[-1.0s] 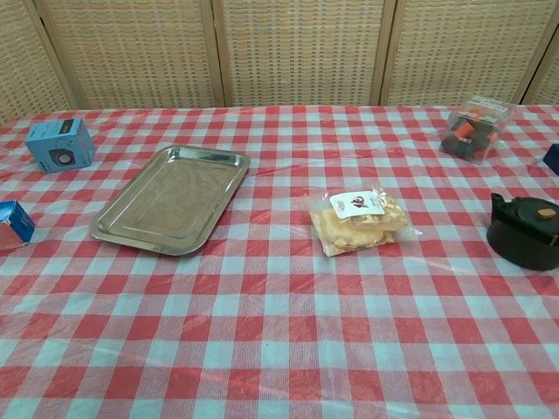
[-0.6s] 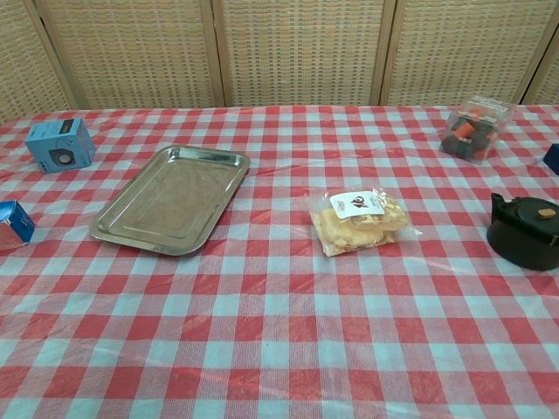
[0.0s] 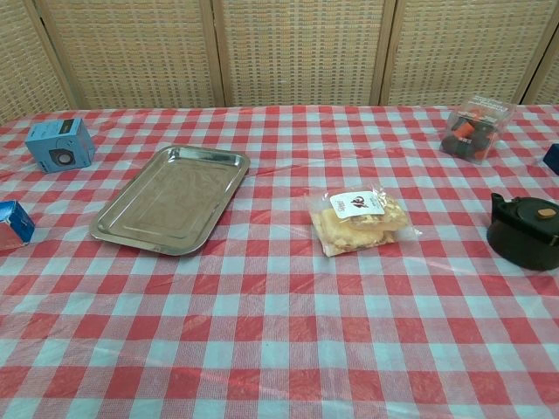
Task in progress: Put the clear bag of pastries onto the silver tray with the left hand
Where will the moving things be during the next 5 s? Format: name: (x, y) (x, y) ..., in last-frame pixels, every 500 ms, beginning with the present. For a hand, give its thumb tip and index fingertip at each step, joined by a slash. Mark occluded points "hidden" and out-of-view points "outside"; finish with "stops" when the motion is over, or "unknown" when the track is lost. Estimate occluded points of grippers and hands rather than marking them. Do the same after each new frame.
clear bag of pastries: (360, 220) (360, 220) (360, 220) (360, 220) (360, 220) (359, 218) (357, 206) (332, 168) (242, 128) (163, 142) (170, 178)
five-fingered robot hand: outside (16, 162)/(67, 58) (174, 154)/(233, 69) (263, 194)/(328, 126) (305, 229)/(368, 169) (324, 232)/(379, 186) (333, 213)/(373, 183) (306, 175)/(345, 144) (213, 135)/(249, 102) (138, 151)/(172, 111) (147, 192)/(188, 137)

